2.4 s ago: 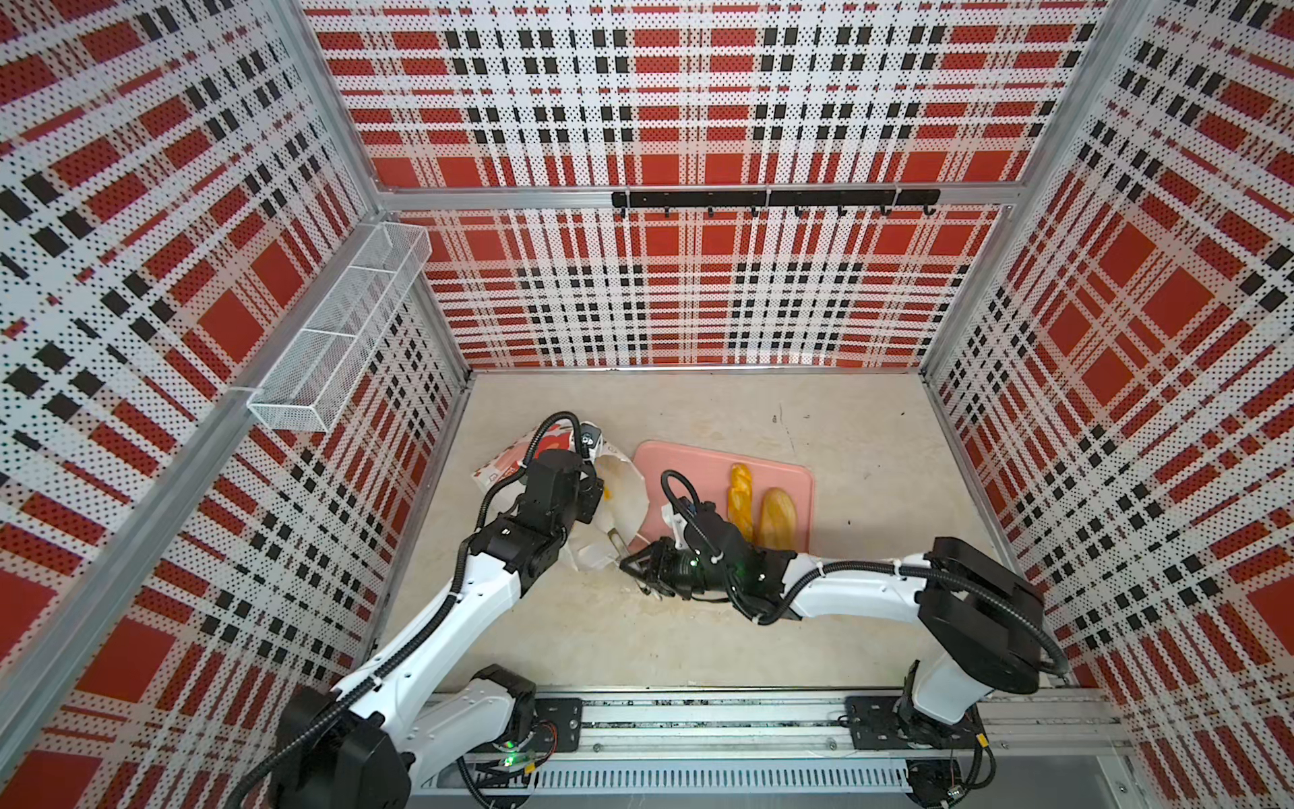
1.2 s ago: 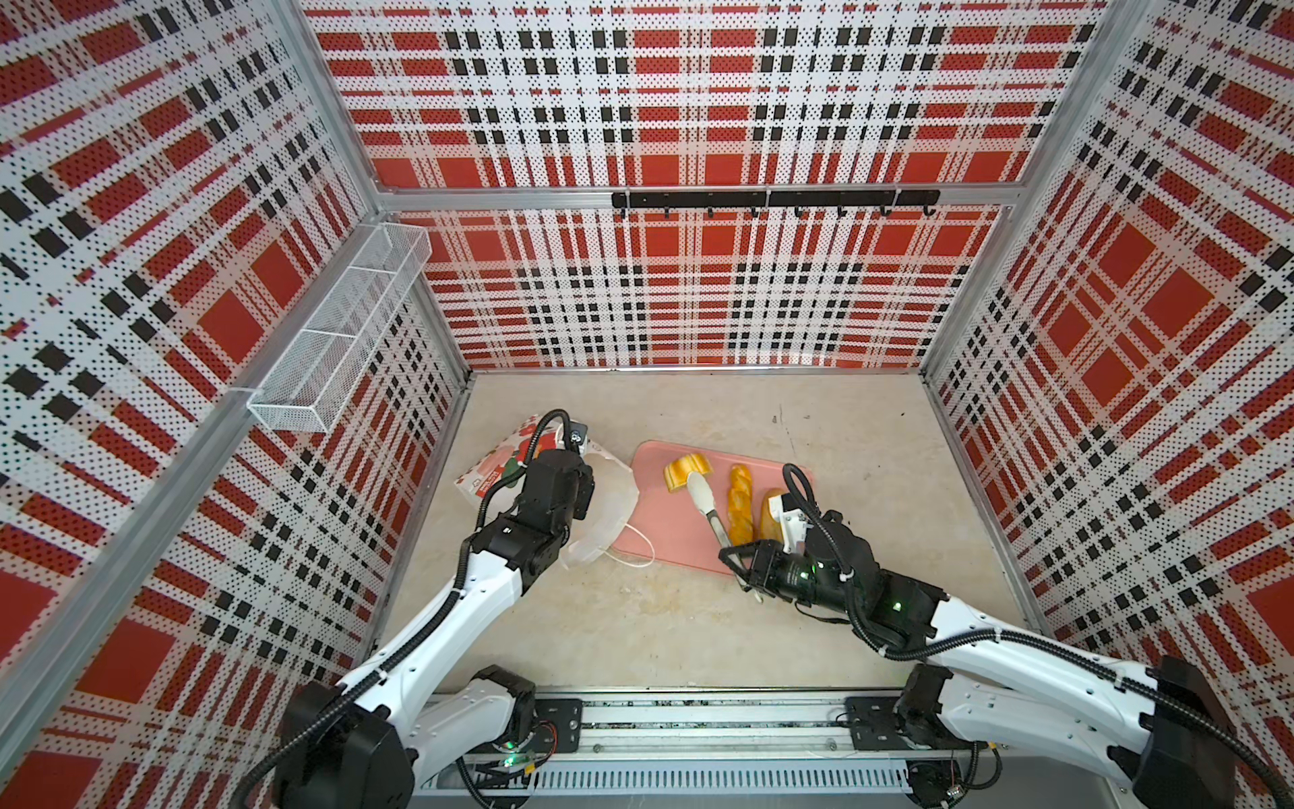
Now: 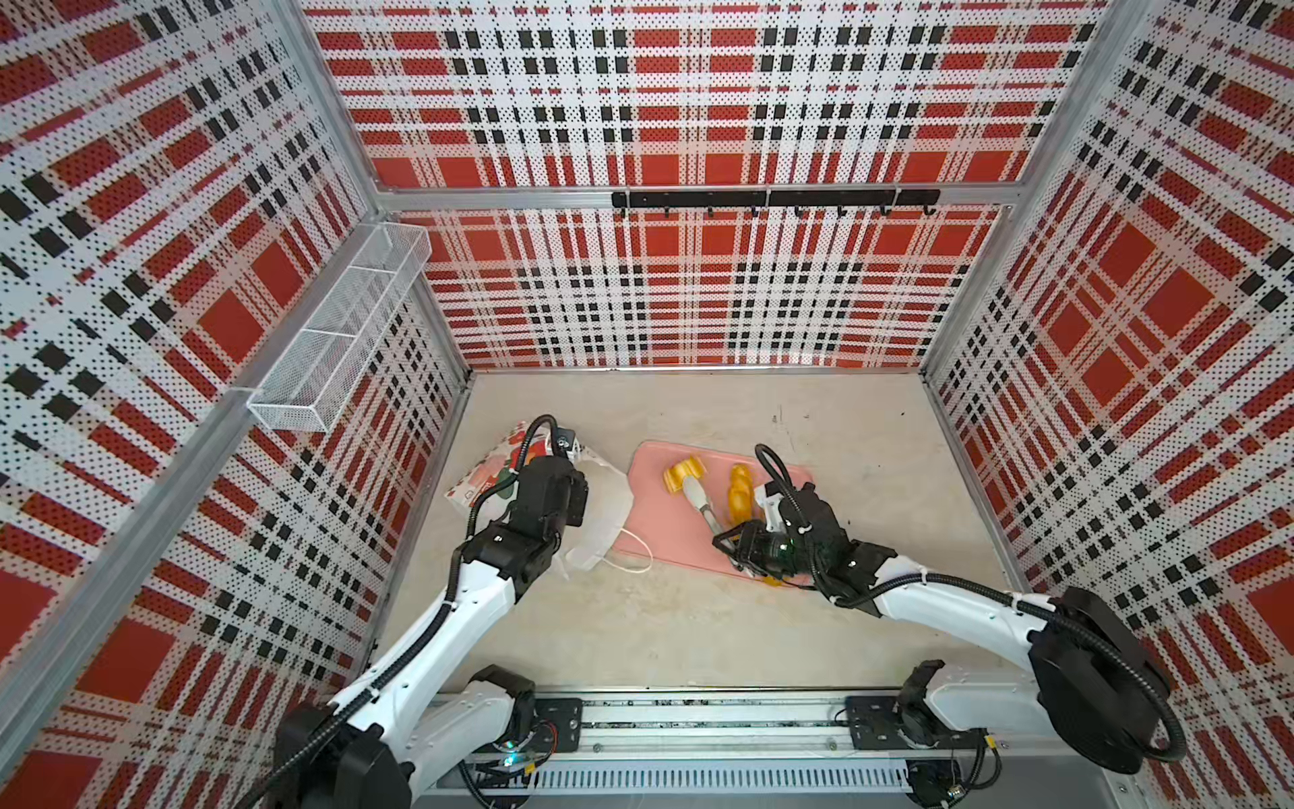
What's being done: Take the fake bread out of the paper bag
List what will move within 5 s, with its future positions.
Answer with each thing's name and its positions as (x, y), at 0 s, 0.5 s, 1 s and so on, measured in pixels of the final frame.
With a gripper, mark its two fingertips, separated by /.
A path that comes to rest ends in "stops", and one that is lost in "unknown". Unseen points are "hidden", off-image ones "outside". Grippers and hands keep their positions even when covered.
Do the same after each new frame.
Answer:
white-tipped tongs: (714, 524) (719, 534) (707, 531) (692, 526) (709, 530) (652, 561) (614, 559) (592, 540) (574, 536) (600, 550) (625, 570)
ridged ring bread: (683, 475) (686, 494) (685, 502) (696, 498) (713, 493) stops
robot's left gripper: (558, 477)/(559, 477) (561, 478)/(561, 478) (560, 478)/(560, 478) (560, 478)/(560, 478) (564, 481)/(564, 481) (559, 492)/(560, 492) (570, 499)/(570, 499) (572, 501)/(572, 501) (576, 504)/(576, 504) (572, 505)/(573, 505) (558, 498)/(558, 498)
robot's right gripper: (713, 543)/(722, 549) (730, 567)/(739, 571) (702, 548)/(710, 550) (693, 546)/(703, 547) (721, 546)/(731, 546) (660, 591)/(670, 589) (607, 583)/(619, 585) (590, 551)/(604, 558) (580, 548)/(591, 556) (601, 559)/(608, 563) (619, 593)/(627, 595)

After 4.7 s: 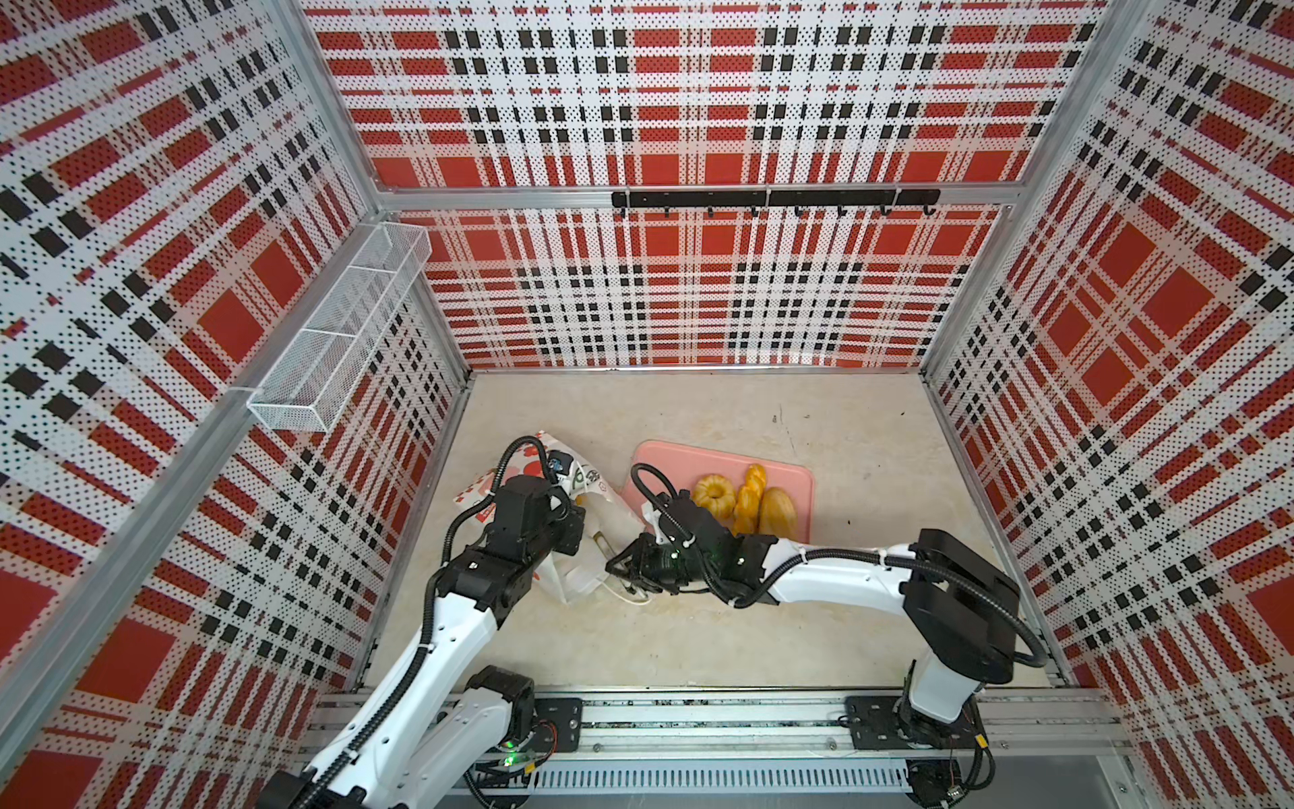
white-tipped tongs: (611, 556) (635, 578) (708, 566) (742, 580) (722, 572) (703, 563) (683, 554) (691, 554) (698, 554) (695, 555) (654, 561)
small ridged bread roll: hidden (584, 532) (667, 516) (710, 532) (702, 531) (695, 529) (687, 528) (697, 528) (706, 528) stops
robot's right gripper: (608, 570)/(615, 574) (642, 606)/(651, 607) (712, 596)/(721, 597) (740, 605)/(750, 608) (733, 597)/(749, 602) (741, 594)/(756, 597) (686, 575)/(695, 576) (676, 575)/(686, 575) (716, 573)/(726, 574) (698, 579)/(707, 578) (646, 627)/(657, 624)

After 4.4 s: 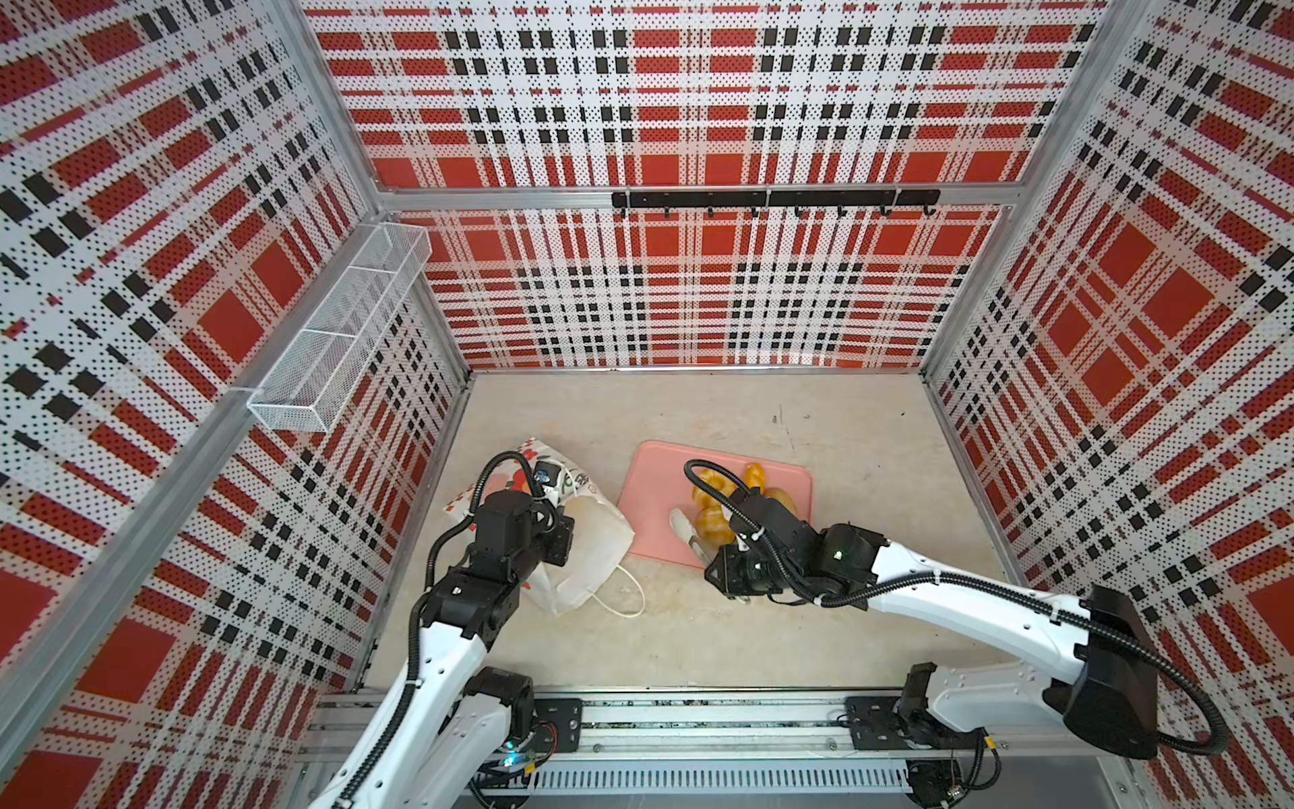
printed paper bag: (546, 526) (548, 527) (550, 528) (550, 528) (550, 528) (550, 528) (547, 525) (543, 523) (540, 520) (532, 513) (518, 513)
white-tipped tongs: (704, 554) (662, 560) (621, 566) (609, 562) (596, 557) (584, 552) (605, 565) (626, 577) (629, 582) (653, 574) (701, 540)
fluted yellow ring bread: hidden hidden hidden hidden hidden hidden hidden (588, 526) (582, 529) (600, 517) (653, 478)
robot's left gripper: (562, 510)/(562, 510) (568, 518)/(568, 519) (572, 518)/(572, 518) (573, 518)/(573, 518) (578, 519)/(578, 520) (580, 515)/(580, 515) (566, 508)/(566, 508) (553, 503)/(553, 503) (555, 501)/(556, 501) (549, 489)/(549, 489) (521, 491)/(522, 491)
robot's right gripper: (706, 577)/(716, 577) (655, 618)/(665, 614) (626, 590)/(640, 592) (600, 550)/(614, 559) (580, 534)/(585, 539) (588, 569)/(597, 573) (630, 607)/(640, 610) (650, 611)/(659, 612) (627, 608)/(637, 608) (651, 605)/(662, 606) (703, 567)/(713, 568)

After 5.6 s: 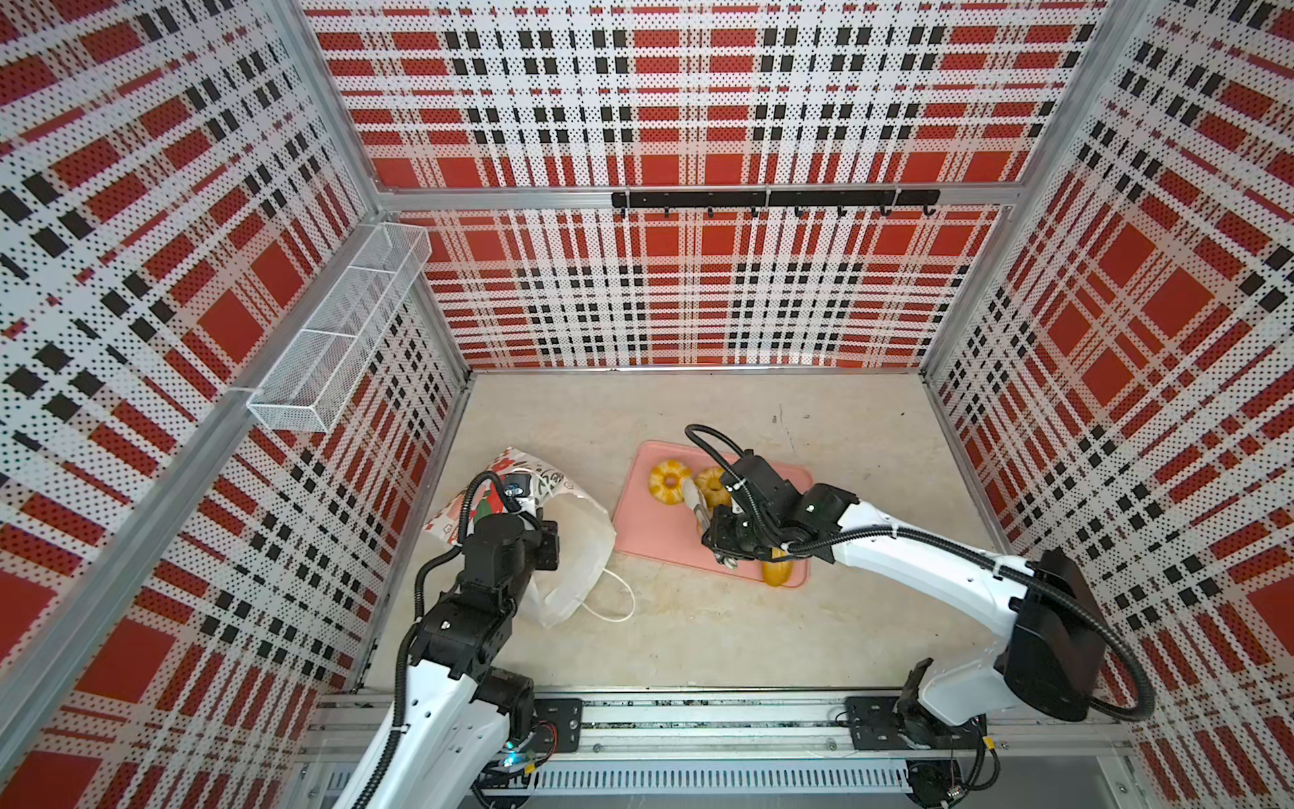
white-tipped tongs: (706, 522) (687, 507) (690, 497) (689, 500) (680, 533) (654, 575) (610, 587) (591, 591) (608, 582) (624, 574) (649, 587)
robot's left gripper: (538, 512)/(539, 512) (539, 515)/(540, 515) (539, 517)/(539, 517) (540, 517)/(540, 517) (553, 523)/(553, 523) (559, 529)/(560, 529) (559, 526)/(559, 526) (561, 520)/(562, 520) (566, 516)/(566, 516) (574, 513)/(574, 513) (548, 491)/(548, 491)
robot's right gripper: (705, 539)/(715, 542) (682, 522)/(692, 524) (694, 519)/(707, 521) (696, 514)/(711, 517) (714, 560)/(725, 558) (656, 632)/(666, 627) (616, 631)/(630, 630) (584, 607)/(599, 611) (577, 605)/(583, 608) (620, 598)/(628, 600) (649, 620)/(657, 620)

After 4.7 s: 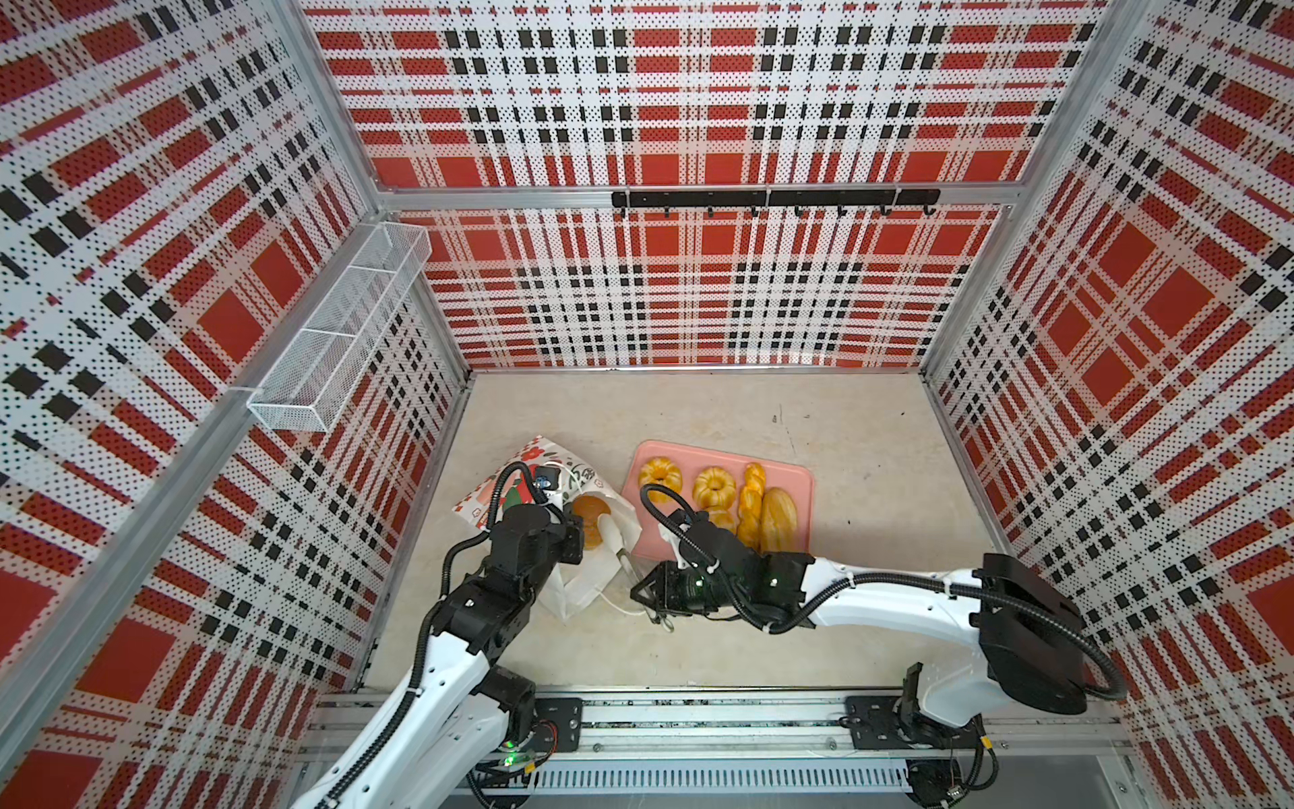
white-tipped tongs: (631, 570) (661, 599) (718, 558) (706, 568) (708, 557) (710, 545) (712, 534) (655, 585) (608, 588) (577, 552) (565, 542)
round brown bun: (588, 520) (601, 548) (675, 502) (667, 524) (662, 518) (656, 512) stops
robot's left gripper: (569, 506)/(569, 506) (538, 483)/(538, 483) (536, 486)/(537, 486) (532, 498)/(533, 498) (534, 503)/(534, 503) (537, 507)/(537, 507) (556, 518)/(556, 518) (562, 524)/(562, 524) stops
robot's right gripper: (633, 597)/(641, 598) (668, 628)/(677, 627) (718, 585)/(727, 586) (703, 589)/(713, 591) (688, 569)/(696, 572) (688, 565)/(704, 569) (718, 564)/(728, 566) (677, 650)/(685, 647) (612, 612)/(626, 614) (579, 565)/(591, 574) (568, 553)/(575, 559)

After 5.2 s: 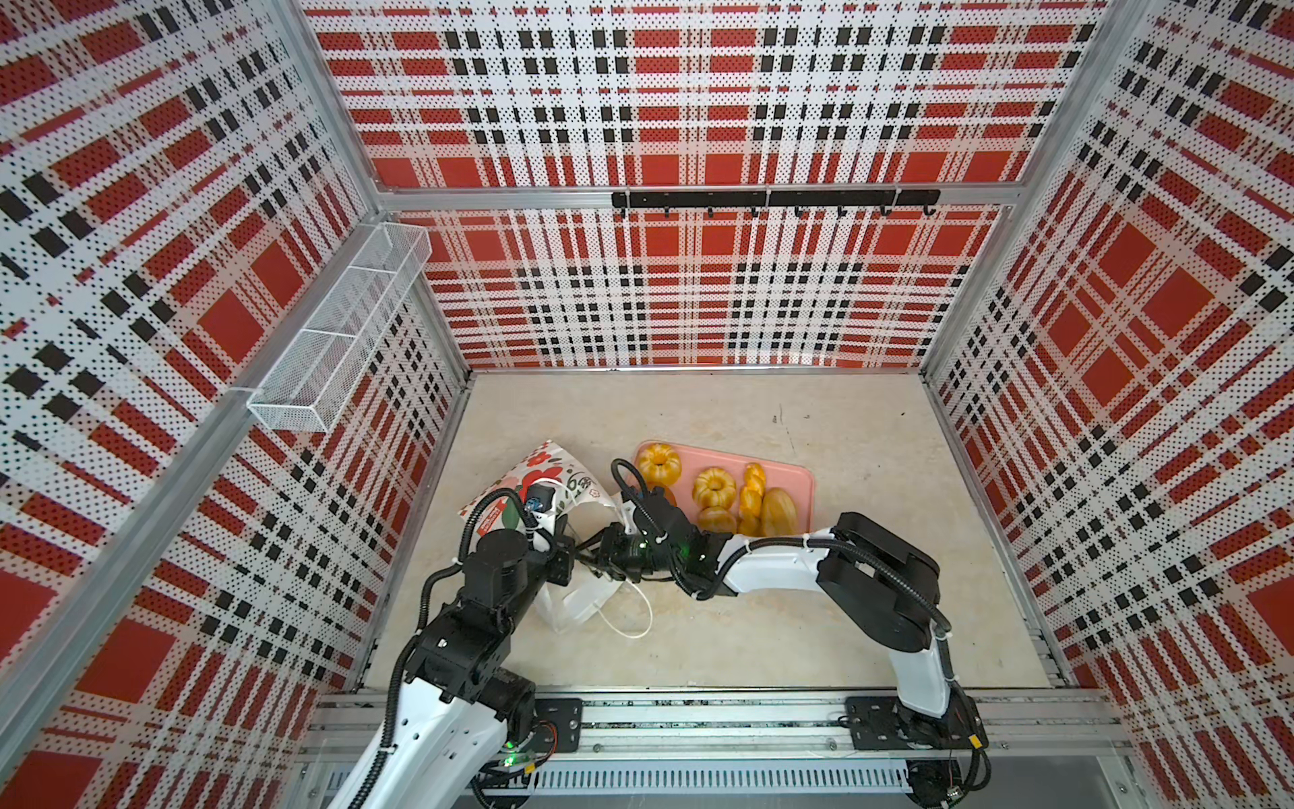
printed paper bag: (548, 532) (549, 522) (545, 513) (537, 505) stops
white-tipped tongs: (564, 540) (594, 560) (634, 566) (679, 561) (729, 559) (751, 553) (726, 528) (714, 516) stops
long yellow bread: hidden (556, 522) (580, 517) (621, 510) (672, 506) (705, 508) (689, 500) stops
robot's left gripper: (565, 518)/(565, 518) (562, 504)/(562, 504) (550, 496)/(550, 496) (540, 487)/(540, 487) (525, 485)/(526, 485) (515, 493)/(516, 493) stops
robot's right gripper: (573, 555)/(580, 560) (595, 578)/(603, 581) (643, 590)/(651, 591) (680, 588)/(688, 589) (740, 584)/(748, 586) (752, 576)/(762, 580) (726, 549)/(738, 550) (723, 538)/(734, 535) (729, 539)/(740, 535) (715, 530)/(734, 522) (717, 526)/(727, 523)

